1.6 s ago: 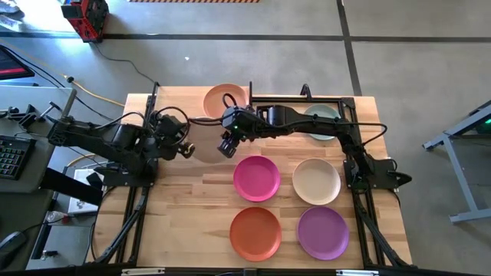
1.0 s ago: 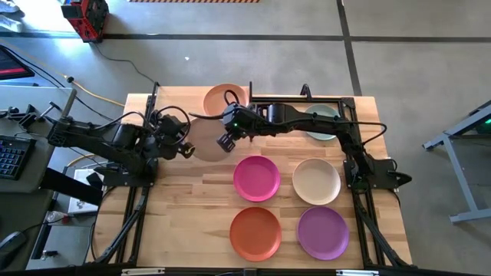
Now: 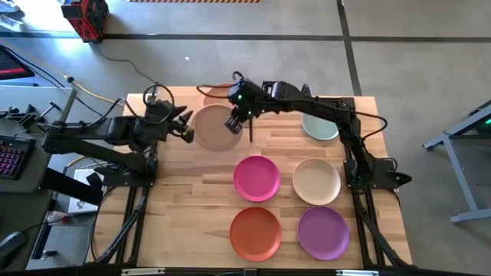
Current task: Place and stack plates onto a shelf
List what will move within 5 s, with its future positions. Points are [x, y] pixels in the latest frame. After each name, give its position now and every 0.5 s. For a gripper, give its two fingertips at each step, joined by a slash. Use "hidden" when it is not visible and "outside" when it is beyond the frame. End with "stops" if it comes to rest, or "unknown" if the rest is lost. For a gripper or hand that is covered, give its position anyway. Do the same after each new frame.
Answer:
pale pink plate: [216, 127] [224, 96] [229, 74] [227, 87] [225, 95] [225, 100] stops
robot's left gripper: [187, 107]/[192, 110] [185, 99]/[191, 103] [184, 97]/[190, 100] [186, 99]/[191, 102] [191, 104]/[196, 108] [191, 104]/[196, 108] [191, 104]/[196, 108] [191, 104]/[196, 108] [191, 105]/[196, 109] [191, 107]/[196, 112] [191, 112]/[195, 116]
robot's right gripper: [233, 113]/[233, 113] [239, 82]/[239, 82] [249, 66]/[249, 66] [245, 82]/[245, 82] [243, 88]/[243, 88] [243, 93]/[243, 93] [242, 92]/[243, 91] [240, 92]/[245, 90] [240, 96]/[244, 95] [253, 138]/[256, 135] [256, 165]/[260, 159]

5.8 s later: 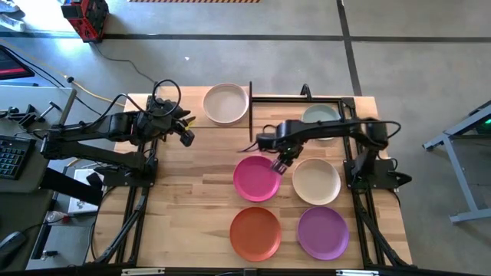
pale green plate: [321, 122] [321, 122] [321, 122] [321, 122] [321, 122] [319, 120] [308, 103] [292, 74] [264, 54] [235, 61] [223, 82]
robot's left gripper: [190, 112]/[195, 117] [188, 109]/[193, 113] [187, 107]/[191, 111] [185, 105]/[190, 109] [185, 105]/[190, 109] [185, 105]/[190, 109] [185, 105]/[190, 109] [185, 104]/[190, 108] [182, 101]/[188, 105] stops
robot's right gripper: [289, 160]/[293, 156] [305, 142]/[309, 138] [304, 135]/[308, 131] [306, 134]/[310, 131] [306, 135]/[309, 134] [306, 132]/[306, 132] [298, 120]/[298, 120] [284, 94]/[284, 94] [262, 72]/[262, 72] [246, 82]/[246, 82] [234, 101]/[234, 101]

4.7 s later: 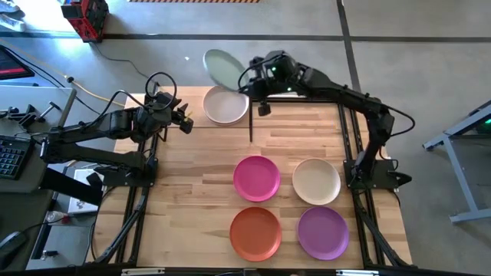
pale green plate: [226, 70] [221, 90] [223, 93] [224, 96] [225, 99] stops
robot's right gripper: [240, 91]/[240, 91] [234, 107]/[234, 107] [238, 111]/[238, 111] [239, 112]/[239, 112] [241, 112]/[241, 112] [239, 112]/[238, 109] [241, 112]/[239, 108] [238, 109]/[236, 106] [239, 110]/[238, 107] [233, 107]/[232, 104] [240, 108]/[239, 104]

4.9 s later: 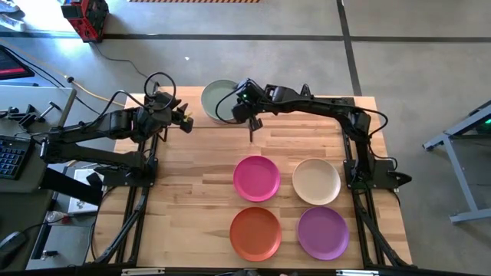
robot's left gripper: [182, 100]/[187, 104] [186, 100]/[191, 103] [188, 90]/[194, 92] [191, 92]/[197, 94] [195, 93]/[200, 95] [196, 92]/[201, 94] [205, 101]/[209, 104] [209, 124]/[211, 129] [211, 133]/[213, 138] stops
robot's right gripper: [238, 109]/[237, 106] [245, 97]/[245, 94] [251, 86]/[252, 82] [255, 88]/[256, 85] [255, 88]/[256, 84] [254, 89]/[255, 85] [264, 121]/[266, 118] [275, 168]/[277, 165] [291, 190]/[294, 187] [295, 195]/[297, 193] [298, 195]/[300, 193]

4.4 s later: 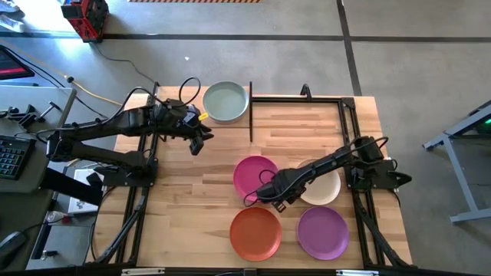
cream plate: [316, 181] [316, 179] [315, 177] [311, 171] [296, 149] [278, 124] [256, 102] [243, 115] [241, 122] stops
robot's left gripper: [211, 131]/[213, 136] [211, 131]/[213, 136] [211, 131]/[213, 136] [212, 124]/[215, 127] [208, 113]/[211, 115] [204, 100]/[207, 101] [195, 100]/[199, 100] [199, 108]/[203, 107] [209, 118]/[213, 117] [211, 115]/[215, 115] [210, 113]/[214, 113]
robot's right gripper: [294, 195]/[297, 193] [296, 195]/[299, 193] [301, 195]/[301, 195] [300, 186]/[300, 186] [287, 173]/[287, 173] [274, 141]/[274, 141] [263, 125]/[263, 125] [258, 133]/[258, 133] [260, 138]/[260, 138] stops

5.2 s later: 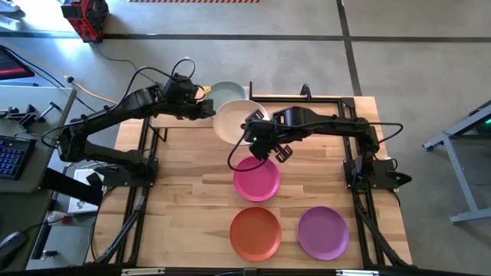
cream plate: [241, 123] [239, 121] [238, 119] [234, 116] [221, 109] [208, 102] [189, 96] [177, 99] stops
robot's left gripper: [211, 114]/[215, 113] [211, 115]/[216, 114] [213, 113]/[213, 113] [213, 112]/[213, 112] [210, 111]/[210, 111] [191, 101]/[191, 101] [164, 96]/[164, 96] [147, 103]/[147, 103] [153, 105]/[153, 105] stops
robot's right gripper: [260, 138]/[260, 138] [255, 134]/[255, 134] [255, 134]/[255, 134] [255, 133]/[255, 133] [257, 133]/[254, 127] [265, 134]/[262, 125] stops

